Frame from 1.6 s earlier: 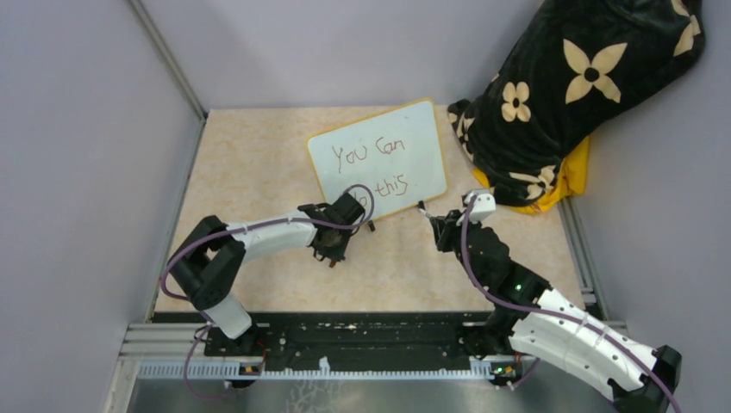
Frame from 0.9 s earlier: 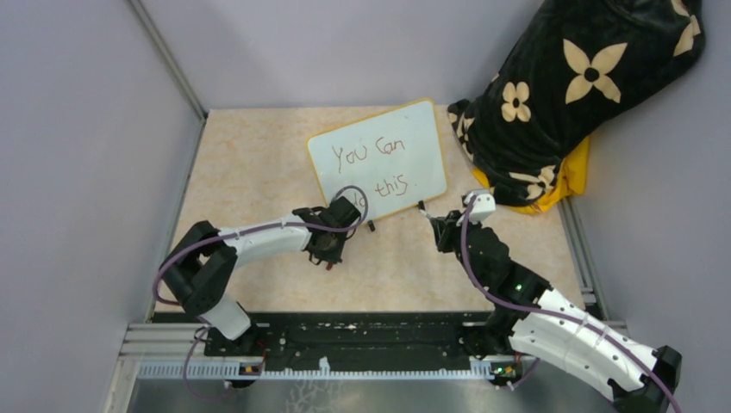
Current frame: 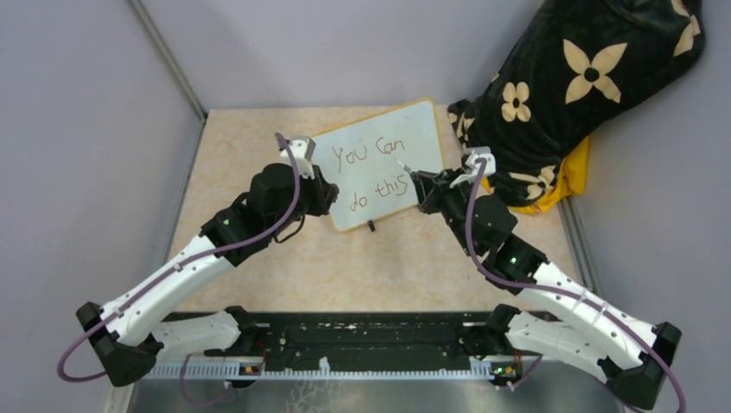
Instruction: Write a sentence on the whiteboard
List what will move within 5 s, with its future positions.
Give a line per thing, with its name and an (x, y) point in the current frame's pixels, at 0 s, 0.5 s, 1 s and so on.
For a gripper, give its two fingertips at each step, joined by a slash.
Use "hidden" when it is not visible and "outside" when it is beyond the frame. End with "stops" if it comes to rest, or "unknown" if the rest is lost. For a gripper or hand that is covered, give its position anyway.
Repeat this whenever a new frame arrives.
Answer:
red marker cap: hidden hidden (331, 159) (317, 160) (304, 161) (303, 163) (307, 166) (307, 168) (306, 170) stops
white marker pen: (411, 173) (407, 171) (402, 169) (366, 186) (345, 196) (341, 196) (337, 199) (339, 202) stops
robot's left gripper: (333, 189)/(336, 189) (335, 151)/(338, 151) (329, 152)/(330, 152) (315, 155)/(315, 155) (296, 154)/(295, 154) (300, 156)/(298, 155) (306, 161)/(305, 160) (306, 163)/(304, 162) (305, 164)/(303, 163) stops
robot's right gripper: (414, 172)/(417, 172) (387, 163)/(391, 161) (408, 176)/(412, 175) (369, 194)/(373, 192) (357, 202)/(361, 200) (349, 206)/(352, 203) (346, 208)/(350, 205) (351, 211)/(355, 208) (347, 216)/(351, 212) stops

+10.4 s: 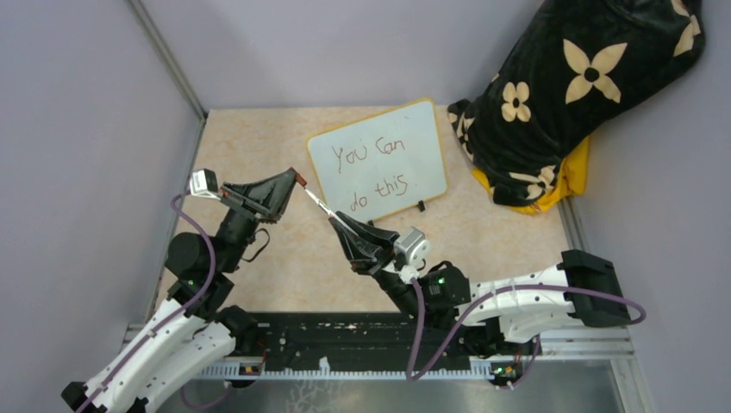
red marker cap: (299, 178) (299, 179) (301, 179) (302, 179) (304, 179) (310, 179) (315, 177) (315, 174) (316, 172) (310, 168) (302, 164)
white marker pen: (323, 206) (324, 206) (325, 205) (326, 203) (327, 203) (330, 202) (333, 200) (332, 198) (332, 196) (327, 193) (321, 191)
robot's left gripper: (296, 171)/(295, 171) (296, 172)/(295, 171) (296, 172)/(295, 171) (298, 172)/(297, 171) (301, 174)/(300, 173) (307, 173)/(306, 172) (314, 172)/(313, 171) (315, 169)/(313, 168) (317, 168)/(316, 168) (315, 165)/(314, 165) (302, 172)/(300, 171)
robot's right gripper: (333, 214)/(336, 211) (333, 214)/(337, 211) (334, 213)/(338, 210) (335, 212)/(339, 209) (336, 212)/(340, 209) (337, 208)/(340, 205) (336, 202)/(340, 199) (332, 199)/(337, 196) (334, 198)/(338, 195) (326, 190)/(331, 187) (317, 193)/(321, 190)

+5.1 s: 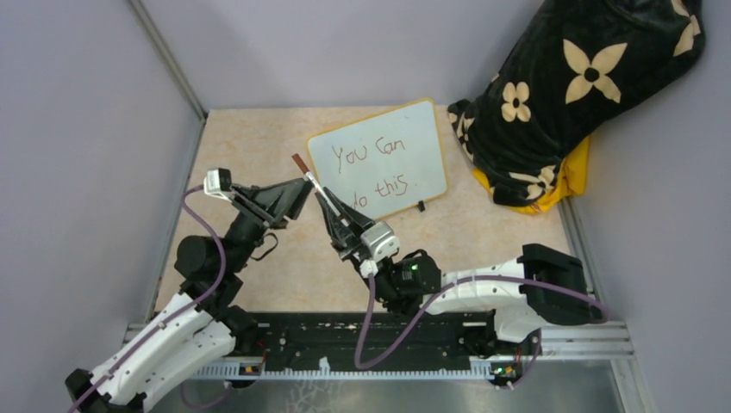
red marker cap: (300, 163) (321, 154) (322, 164) (315, 173) (313, 174) (311, 174) (299, 183) (292, 183) (292, 195) (301, 219) (320, 244)
white marker pen: (320, 191) (340, 180) (345, 189) (337, 194) (334, 194) (331, 195) (323, 202) (318, 201) (315, 213) (321, 234) (336, 256)
robot's left gripper: (311, 180)/(304, 177) (318, 184)/(307, 185) (325, 171)/(319, 172) (317, 165)/(314, 166) (317, 165)/(317, 165) (318, 162)/(318, 162) (297, 171)/(297, 171) (292, 170)/(292, 170) (294, 183)/(294, 183) (297, 197)/(302, 195) (269, 216)/(292, 209)
robot's right gripper: (319, 190)/(323, 187) (340, 181)/(345, 179) (347, 189)/(350, 186) (338, 196)/(342, 193) (336, 197)/(339, 194) (334, 193)/(338, 190) (319, 214)/(331, 201) (318, 219)/(335, 195) (309, 229)/(325, 210) (317, 229)/(318, 227) (348, 276)/(349, 273)

